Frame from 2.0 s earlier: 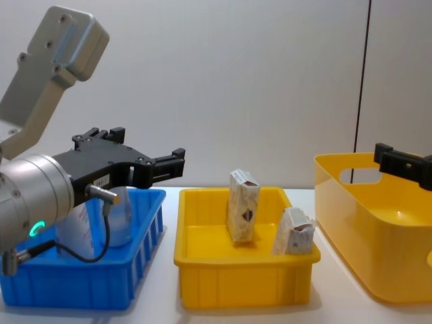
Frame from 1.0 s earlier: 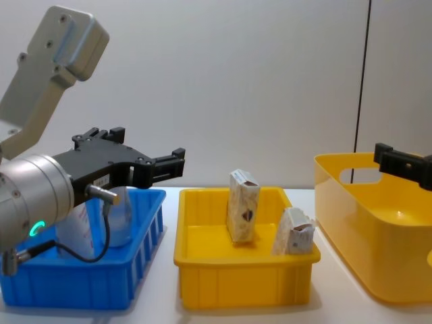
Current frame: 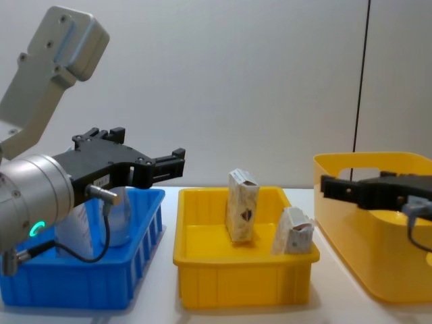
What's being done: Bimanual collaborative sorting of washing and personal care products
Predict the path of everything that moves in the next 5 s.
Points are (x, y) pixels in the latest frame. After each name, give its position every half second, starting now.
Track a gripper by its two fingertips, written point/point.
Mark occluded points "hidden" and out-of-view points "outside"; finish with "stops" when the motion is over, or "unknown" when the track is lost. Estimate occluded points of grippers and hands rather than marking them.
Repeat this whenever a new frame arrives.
small white patterned carton: (292, 242) (292, 242) (292, 242) (292, 242) (288, 242) (283, 241) (275, 240) (268, 235) (266, 211) (289, 166) (344, 133)
shallow yellow tray: (244, 248) (244, 248) (244, 248) (244, 248) (241, 247) (237, 246) (231, 246) stops
small white carton with dark emblem: (243, 206) (243, 206) (243, 206) (243, 206) (241, 206) (238, 205) (234, 205) stops
right gripper: (325, 185)/(383, 180) (292, 207)/(347, 200) (277, 223)/(326, 214) (266, 228)/(312, 219) (259, 230)/(302, 220) (252, 231)/(292, 221) (255, 230)/(284, 223) (256, 221)/(277, 216) (253, 182)/(274, 178) (277, 134)/(298, 131) (331, 102)/(351, 100)

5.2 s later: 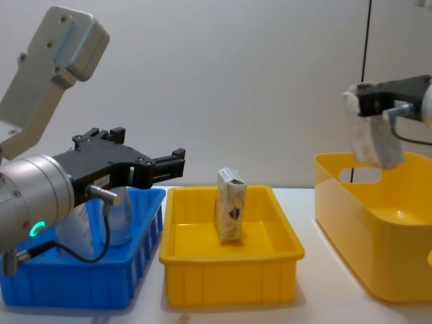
small white patterned carton: (373, 126) (394, 235) hidden hidden hidden hidden hidden hidden hidden hidden hidden
blue and white tube with red logo: (74, 210) (74, 210) (74, 210) (74, 210) (74, 210) (74, 210) (74, 210) (74, 210) (75, 210) (79, 207) (86, 178)
left gripper: (180, 160)/(119, 136) (180, 160)/(119, 136) (180, 160)/(119, 136) (173, 157)/(113, 133) (133, 154)/(70, 134) (103, 168)/(39, 153) (94, 187)/(31, 176) (99, 198)/(42, 188) (99, 203)/(56, 196) (95, 199)/(71, 195) (100, 168)/(81, 165)
right gripper: (358, 95)/(378, 92) (384, 117)/(409, 110) (374, 128)/(421, 113) (366, 122)/(420, 106) (364, 119)/(419, 104) stops

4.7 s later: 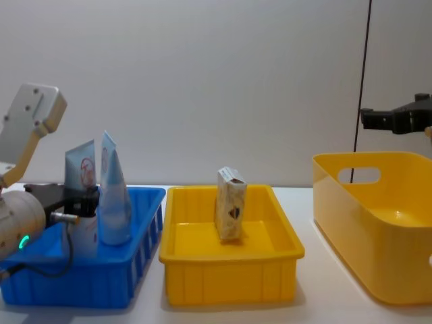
blue and white tube with red logo: (80, 205) (90, 161) (107, 106) (149, 76) (209, 62) (268, 62) (292, 63) (300, 64) stops
left gripper: (95, 196)/(76, 193) (104, 150)/(84, 146) (120, 96)/(99, 92) (163, 65)/(140, 60) (224, 50)/(200, 47) (286, 51)/(260, 47) (311, 51)/(285, 48) (318, 52)/(292, 49) stops
right gripper: (364, 118)/(419, 103) (364, 118)/(419, 103) (364, 118)/(419, 103) (364, 118)/(419, 103) (364, 118)/(419, 103) (364, 118)/(419, 103) (362, 119)/(415, 103) (368, 124)/(417, 106) (372, 125)/(414, 105) (353, 124)/(386, 103) (330, 127)/(358, 103)

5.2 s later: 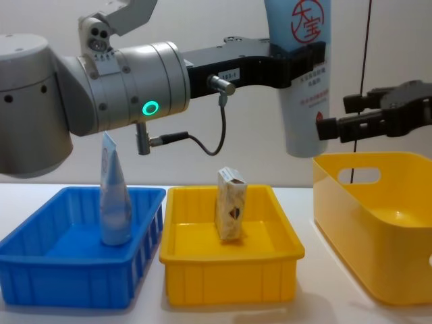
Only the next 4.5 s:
blue and white tube with red logo: (302, 65) (302, 67) (302, 68) (310, 65) (328, 53) (363, 70) (399, 88) (413, 123) (387, 185) (401, 228)
left gripper: (321, 52)/(295, 49) (323, 52)/(294, 48) (325, 52)/(292, 47) (330, 54)/(289, 45) (341, 57)/(283, 40) stops
right gripper: (320, 130)/(346, 104) (308, 134)/(331, 109) (297, 138)/(316, 115) (295, 133)/(311, 115) (308, 116)/(322, 106) (343, 126)/(356, 116) (378, 136)/(391, 127) (400, 167)/(413, 157) (397, 173)/(431, 160) (394, 167)/(431, 151)

